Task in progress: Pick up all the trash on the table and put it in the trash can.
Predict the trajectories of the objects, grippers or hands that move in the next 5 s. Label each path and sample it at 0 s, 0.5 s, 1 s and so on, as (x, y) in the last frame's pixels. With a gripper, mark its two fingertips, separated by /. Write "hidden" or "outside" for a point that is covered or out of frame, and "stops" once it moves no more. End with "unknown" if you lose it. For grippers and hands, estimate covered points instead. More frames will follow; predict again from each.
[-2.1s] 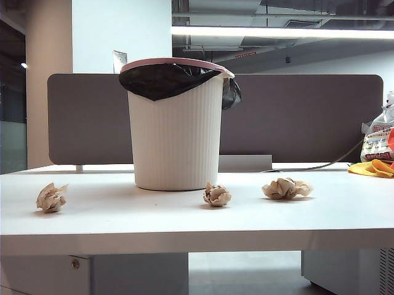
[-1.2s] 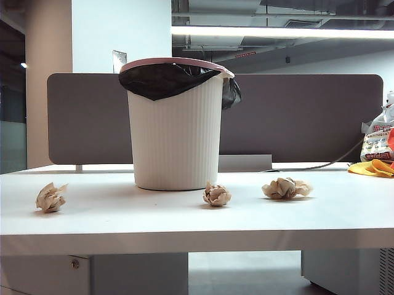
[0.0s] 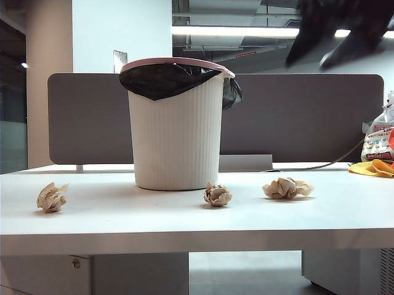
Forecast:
large crumpled brown paper: (287, 189) (287, 189) (286, 190) (285, 190) (265, 112) (234, 4) (210, 27) (200, 58) (200, 45) (199, 54) (193, 54)
robot's left gripper: outside (91, 15)/(93, 15) (94, 27)/(96, 27) (82, 43)/(84, 43) (82, 43)/(84, 43) (90, 11)/(92, 11) outside outside outside outside outside
robot's right gripper: (283, 70)/(318, 74) (264, 150)/(295, 145) (256, 188)/(287, 180) (271, 185)/(271, 185) (257, 88)/(259, 88) outside (197, 25)/(198, 26) (184, 40)/(201, 47) (171, 16)/(200, 29) (178, 40)/(196, 40) (172, 41)/(184, 39)

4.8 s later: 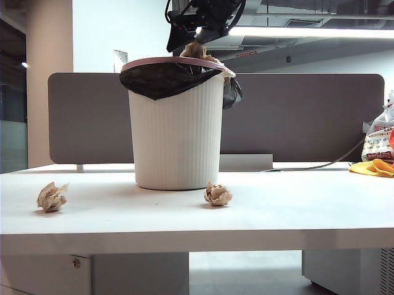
large crumpled brown paper: (198, 55) (187, 52) (189, 50) (191, 56) (189, 45) (194, 34) (198, 44) (190, 25) (183, 5) hidden hidden
robot's right gripper: (168, 48)/(194, 43) (175, 37)/(177, 36) (167, 36)/(186, 34) (158, 17)/(189, 12) (156, 28)/(185, 24) (161, 0)/(192, 2) (167, 49)/(197, 52) outside outside outside outside

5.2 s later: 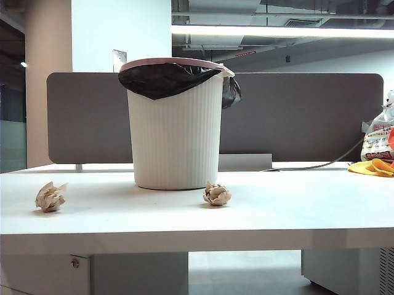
large crumpled brown paper: hidden (145, 1) hidden (159, 34) (152, 42) (138, 63) stops
robot's left gripper: outside outside outside (144, 23)/(159, 20) (123, 27)/(154, 30) outside outside (68, 7)/outside outside outside outside
robot's right gripper: outside outside outside outside outside (164, 26)/(189, 37) (200, 4)/(232, 14) outside outside outside outside

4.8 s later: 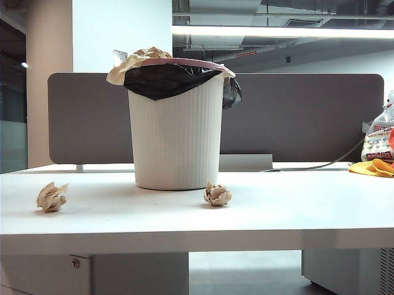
small brown paper ball: (217, 195) (217, 195) (217, 195) (217, 195) (217, 195) (216, 187) (210, 166) hidden hidden (196, 53) (188, 41)
robot's right gripper: outside outside outside (206, 110)/(245, 121) (191, 177)/(229, 181) (215, 195)/(229, 194) (208, 71)/(211, 72) outside (188, 26)/(189, 27) (173, 40)/(203, 43) (172, 29)/(202, 37)

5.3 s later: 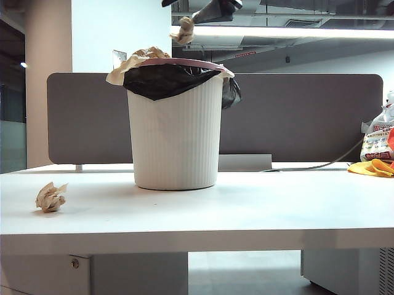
large crumpled brown paper: (138, 63) (141, 62) (154, 59) (154, 61) stops
small brown paper ball: (183, 32) (204, 59) (220, 34) (186, 40) (190, 57) stops
small brown paper ball: (51, 198) (51, 198) (51, 198) (51, 198) (51, 198) (51, 198) (51, 198) (52, 198) (55, 198) (45, 115) hidden
white ribbed trash can with black liner: (177, 123) (174, 123) (162, 122) stops
robot's right gripper: (161, 3)/(191, 21) (188, 62)/(219, 62) (187, 25)/(218, 26) outside/(187, 11) outside/(98, 21) (25, 160)/(74, 157) (49, 184)/(63, 182) (32, 186)/(68, 181) (54, 196)/(59, 195) (42, 113)/(45, 113) outside

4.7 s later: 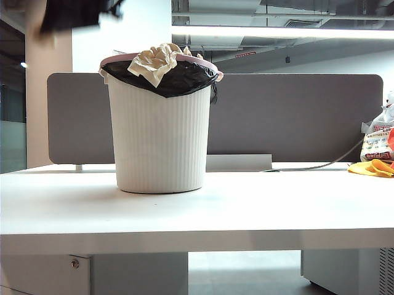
large crumpled brown paper: (154, 63) (154, 63) (154, 63) (154, 63) (154, 63) (156, 67) (157, 69) (158, 71) (159, 71) stops
small brown paper ball: (44, 37) hidden (180, 28) (192, 40) (176, 40) (179, 48) (172, 46) (169, 40) (176, 34) (171, 39) (156, 36)
robot's right gripper: (42, 23)/(46, 24) outside (180, 24)/(182, 24) (163, 22)/(194, 27) (151, 24)/(182, 31) (154, 56)/(185, 61) (154, 19)/(184, 22) (166, 24)/(173, 23) (154, 26)/(179, 19) (153, 27)/(176, 20) (159, 23)/(160, 23)

